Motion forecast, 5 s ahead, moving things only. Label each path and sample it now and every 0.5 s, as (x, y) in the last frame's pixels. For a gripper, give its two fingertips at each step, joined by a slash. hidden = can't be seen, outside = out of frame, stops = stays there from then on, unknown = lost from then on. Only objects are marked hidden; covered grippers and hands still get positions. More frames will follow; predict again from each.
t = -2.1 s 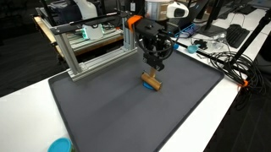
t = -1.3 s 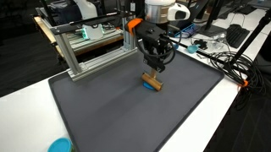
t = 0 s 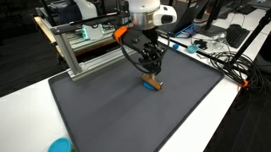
wooden roller: (152, 79) (152, 79) (153, 78) (153, 78) (154, 77) (153, 76) (153, 75) (150, 65) (155, 67) (154, 72) (153, 65)
gripper: (153, 67)/(146, 63) (154, 67)/(147, 63) (156, 66)/(149, 62) (157, 67)/(149, 62) (158, 67)/(150, 62) (159, 66)/(151, 62) (157, 66)/(149, 61) (144, 41)/(136, 37) (155, 53)/(148, 50) (152, 62)/(147, 58) (148, 55)/(143, 50)

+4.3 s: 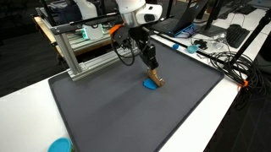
wooden roller: (154, 75) (154, 68) (153, 61) (153, 55) (155, 67) (155, 79) (154, 80) (153, 81) (153, 83) (151, 84) (149, 81)
gripper: (151, 62)/(146, 58) (151, 60)/(146, 56) (147, 35)/(143, 29) (149, 39)/(144, 34) (151, 53)/(147, 47) (151, 66)/(148, 60) (148, 68)/(144, 62) (148, 69)/(144, 63) (147, 70)/(144, 64) (146, 71)/(144, 64) (144, 72)/(143, 66)

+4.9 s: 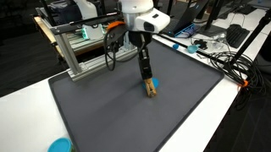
wooden roller: (149, 85) (149, 69) (149, 54) (149, 38) (144, 24) (137, 25) (131, 31) (125, 35) (119, 32) (119, 30) (118, 30)
gripper: (145, 72)/(143, 65) (140, 73)/(140, 66) (136, 59)/(136, 53) (132, 7)/(137, 5) outside (122, 8)/(128, 8) (126, 10)/(133, 8) (119, 17)/(127, 15) (112, 11)/(120, 10) (112, 10)/(119, 8) (110, 12)/(118, 10)

